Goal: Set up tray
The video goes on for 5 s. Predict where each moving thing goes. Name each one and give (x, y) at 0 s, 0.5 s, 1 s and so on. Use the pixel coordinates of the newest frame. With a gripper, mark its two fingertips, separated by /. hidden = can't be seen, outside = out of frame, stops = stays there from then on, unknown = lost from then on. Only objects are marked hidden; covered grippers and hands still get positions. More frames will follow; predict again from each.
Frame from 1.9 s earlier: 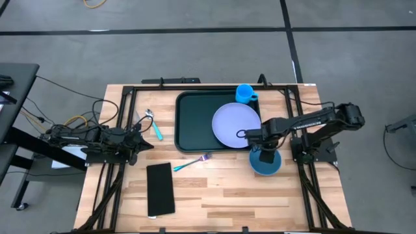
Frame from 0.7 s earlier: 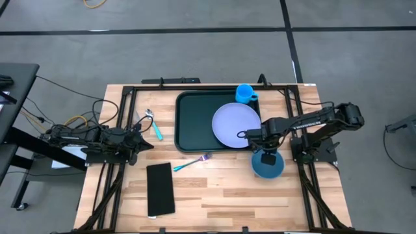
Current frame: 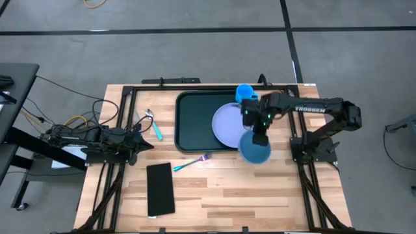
blue bowl: (255, 147) (248, 132) (243, 123) (242, 122) stops
robot's right gripper: (255, 134)/(255, 134) (244, 114)/(244, 114) (243, 113)/(243, 113) (242, 112)/(242, 112) (241, 111)/(241, 111) (241, 111)/(241, 110) (239, 111)/(240, 109) (239, 112)/(240, 109) (234, 104)/(235, 100) (247, 96)/(248, 92) (245, 115)/(247, 111)

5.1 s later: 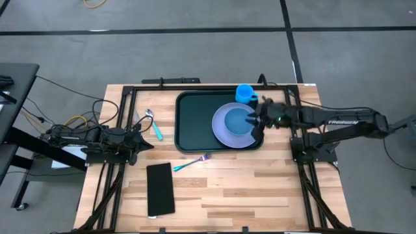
robot's left gripper: (153, 147)/(153, 147) (153, 143)/(153, 143) (154, 143)/(154, 143) (154, 143)/(154, 143) (151, 124)/(151, 124) (150, 116)/(150, 116) (154, 124)/(154, 124) (164, 131)/(165, 135) (171, 158)/(171, 166) (164, 175)/(164, 184) (163, 191)/(163, 200)
robot's right gripper: (246, 120)/(247, 116) (242, 131)/(244, 126) (245, 127)/(247, 123) (245, 127)/(247, 123) (245, 127)/(247, 123) (245, 128)/(247, 124) (246, 128)/(248, 124) (246, 128)/(248, 124) (246, 128)/(248, 124) (246, 133)/(248, 129) (246, 138)/(247, 134)

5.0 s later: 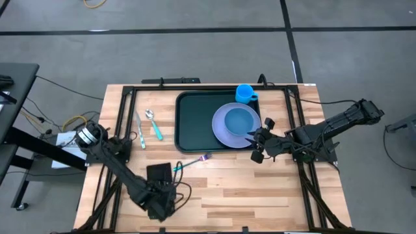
black folded napkin: (161, 189) (161, 189) (160, 189) (159, 188) (160, 187) (168, 186) (175, 181) (180, 155) (184, 130) (186, 109) (188, 100)
robot's left gripper: (163, 191)/(163, 200) (165, 203)/(166, 213) (162, 210)/(163, 219) (160, 204)/(160, 210) (162, 204)/(162, 205) (156, 198)/(156, 198) (172, 185)/(172, 185) (177, 168)/(177, 168) (168, 119)/(168, 120) (182, 95)/(182, 95) (179, 71)/(179, 71)

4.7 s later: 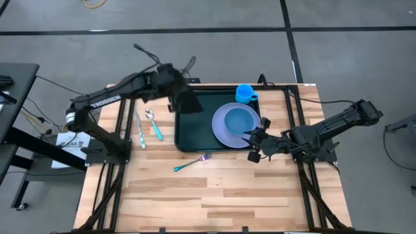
black folded napkin: (187, 101) (189, 100) (190, 99) (192, 98) (193, 100) (193, 101) (193, 106) (193, 111) (193, 116) (193, 120) (193, 122)
robot's left gripper: (180, 85)/(180, 85) (181, 75)/(181, 75) (184, 98)/(184, 98) (181, 79)/(181, 79) (178, 67)/(178, 67) (187, 80)/(187, 80) (189, 101)/(189, 101) (192, 114)/(192, 114) (196, 126)/(196, 126) (196, 134)/(196, 134) (196, 136)/(196, 137)

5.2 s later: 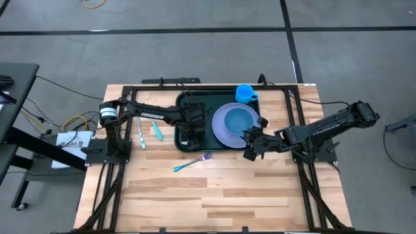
robot's left gripper: (196, 136)/(196, 138) (196, 136)/(197, 142) (194, 135)/(195, 144) (187, 127)/(189, 137) (178, 124)/(182, 134) (187, 150)/(190, 160) (197, 158)/(199, 168) (198, 158)/(201, 166) (195, 157)/(197, 166) stops

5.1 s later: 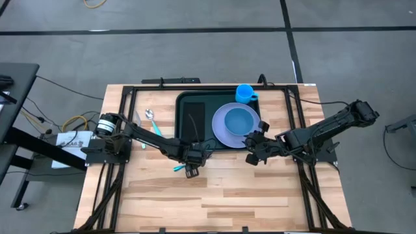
iridescent fork: (192, 162) (192, 162) (192, 162) (193, 161) (193, 160) (194, 160) (195, 160) (194, 160) (189, 142) (188, 121) (186, 116)
robot's left gripper: (192, 155)/(195, 163) (193, 157)/(195, 165) (194, 156)/(195, 164) (194, 156)/(196, 164) (195, 159)/(196, 162) (196, 160)/(196, 160) (196, 159)/(196, 159) (197, 159)/(197, 159) (193, 141)/(193, 141) (190, 118)/(191, 118) (185, 115)/(185, 115)

